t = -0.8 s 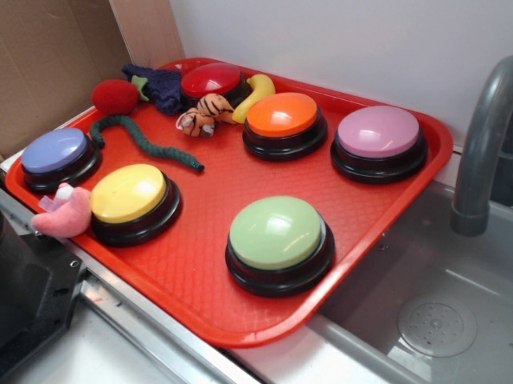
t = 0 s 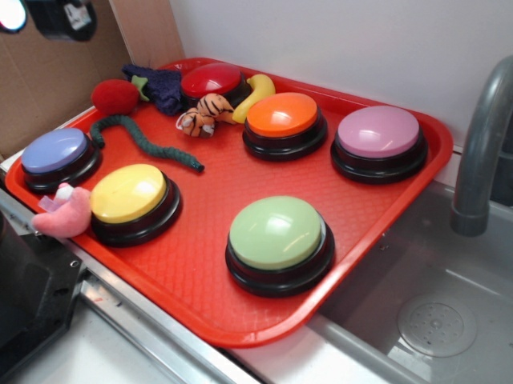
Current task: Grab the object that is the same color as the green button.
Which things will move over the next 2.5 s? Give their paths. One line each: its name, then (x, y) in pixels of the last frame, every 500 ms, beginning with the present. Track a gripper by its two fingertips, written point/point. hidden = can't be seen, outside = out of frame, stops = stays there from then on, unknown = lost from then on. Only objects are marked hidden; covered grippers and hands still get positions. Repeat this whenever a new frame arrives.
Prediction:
robot's right gripper: (21, 28)/(77, 33) (66, 76)/(132, 64) (111, 124)/(169, 105) (136, 150)/(187, 130) (152, 157)/(188, 136) (158, 161)/(175, 151)

